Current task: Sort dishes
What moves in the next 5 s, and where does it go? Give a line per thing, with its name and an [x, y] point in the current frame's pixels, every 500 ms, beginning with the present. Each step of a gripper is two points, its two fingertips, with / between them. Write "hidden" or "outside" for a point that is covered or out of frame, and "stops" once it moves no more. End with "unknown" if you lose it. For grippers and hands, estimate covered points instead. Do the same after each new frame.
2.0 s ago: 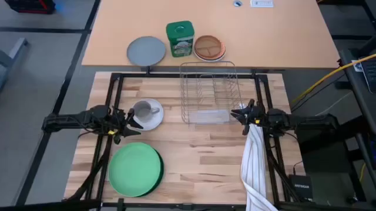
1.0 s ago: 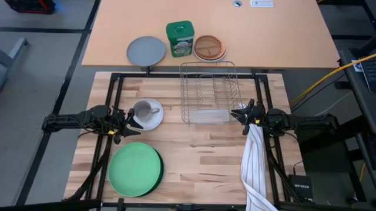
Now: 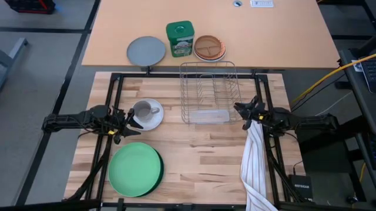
robot's right gripper: [234, 106]/[235, 103] [231, 105]/[231, 103] [197, 116]/[197, 110] [167, 138]/[167, 133] [158, 141]/[160, 137] [156, 150]/[158, 146] [156, 151]/[159, 148] [155, 153]/[159, 150] [156, 156]/[159, 153] [156, 158]/[160, 156] [154, 157]/[157, 156]

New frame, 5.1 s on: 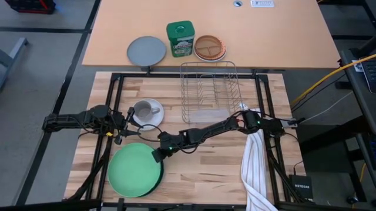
light green plate: [135, 169] [137, 165] [138, 164] [139, 165] [142, 168] [139, 161] [142, 164] [143, 164] [143, 164] stops
robot's left gripper: [143, 129]/[141, 134] [143, 129]/[141, 134] [136, 132]/[133, 137] [126, 142]/[121, 147] [123, 146]/[118, 151] [122, 149]/[117, 153] [126, 150]/[121, 154] [129, 157]/[123, 160] [127, 162]/[121, 165] [122, 169]/[117, 171] [124, 169]/[119, 171]
robot's right gripper: [155, 156]/[156, 155] [156, 149]/[157, 148] [156, 147]/[156, 147] [157, 149]/[157, 148] [159, 154]/[160, 154] [157, 148]/[157, 148] [159, 144]/[159, 144] [159, 144]/[159, 144] [159, 146]/[160, 145] stops

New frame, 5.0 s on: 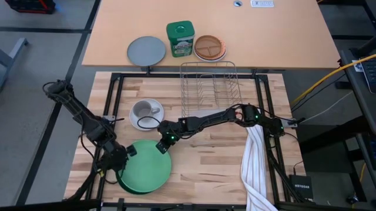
light green plate: [145, 166] [144, 165] [144, 164] [147, 160] [149, 157] [151, 155] [152, 154] stops
teal plate: [144, 166] [144, 166] [144, 166] [146, 164] [149, 162] stops
robot's left gripper: [124, 169]/[119, 171] [121, 171]/[121, 171] [120, 172]/[120, 172] [120, 173]/[120, 173] [127, 170]/[127, 170] [128, 168]/[128, 168] [130, 168]/[130, 168] stops
robot's right gripper: [160, 147]/[160, 147] [159, 148]/[161, 146] [159, 147]/[159, 145] [157, 142]/[157, 140] [157, 136]/[158, 133] [164, 136]/[163, 133] [175, 138]/[174, 135] [177, 145]/[176, 142] [175, 146]/[174, 142] [172, 143]/[171, 136] [175, 155]/[171, 146]

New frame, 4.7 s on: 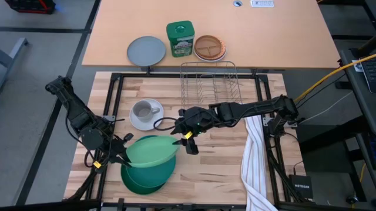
light green plate: [153, 152] [152, 151] [154, 151] [154, 150] [167, 117] [180, 84] [193, 51] [208, 41] [211, 46] [211, 56] [209, 64]
robot's left gripper: [132, 166]/[132, 166] [132, 165]/[132, 165] [133, 165]/[133, 165] [139, 157]/[137, 160] [141, 138]/[140, 145] [145, 116]/[145, 122] [148, 100]/[150, 106] [148, 97]/[150, 103] stops
robot's right gripper: [173, 145]/[171, 136] [174, 156]/[171, 148] [174, 156]/[173, 152] [174, 156]/[174, 156] [178, 138]/[178, 137] [192, 101]/[192, 100] [209, 60]/[209, 60] [226, 48]/[226, 47] [223, 48]/[223, 48] [222, 53]/[222, 53] [216, 64]/[216, 64]

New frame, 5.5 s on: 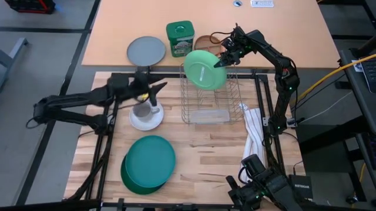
light green plate: [205, 70] [204, 70] [201, 75] [197, 80] [195, 84] [194, 85] [194, 86] stops
wire dish rack: [210, 94] [210, 94] [209, 94] [208, 94] [205, 95] [204, 96] [203, 96] [202, 97] [201, 97] [200, 97] [197, 93]
robot's left gripper: [165, 77]/[167, 82] [175, 61]/[176, 64] [175, 55]/[176, 59] [174, 62]/[173, 66] [175, 68]/[174, 72] [173, 74]/[171, 77] [175, 72]/[173, 75] [174, 74]/[172, 77] [175, 79]/[172, 82] stops
robot's right gripper: [214, 67]/[214, 67] [214, 67]/[214, 67] [209, 74]/[209, 74] [207, 78]/[207, 78] [205, 83]/[205, 83] [204, 86]/[204, 85] [204, 86]/[204, 86] [204, 86]/[204, 86] [202, 85]/[202, 85] [202, 85]/[202, 85] [201, 83]/[199, 81]

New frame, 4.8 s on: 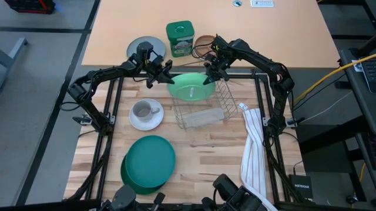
light green plate: [191, 87] [191, 81] [190, 71] [190, 70] [190, 72] [190, 70] [188, 70] [189, 71] [190, 74] [190, 78] [192, 79]
wire dish rack: [200, 96] [192, 90] stops
robot's left gripper: [175, 81]/[174, 82] [175, 80]/[175, 81] [175, 74]/[175, 74] [174, 73]/[174, 73] [172, 76]/[172, 76] [173, 75]/[173, 75] [173, 75]/[173, 75] [173, 75]/[173, 75] [175, 82]/[175, 82] [175, 86]/[175, 86] [175, 86]/[175, 86]
robot's right gripper: [203, 85]/[201, 84] [200, 79]/[198, 77] [200, 69]/[200, 65] [202, 69]/[201, 65] [204, 73]/[203, 70] [204, 71]/[204, 68] [199, 71]/[200, 63] [201, 70]/[202, 61] [201, 73]/[201, 64] [200, 77]/[199, 68] [206, 74]/[206, 65]

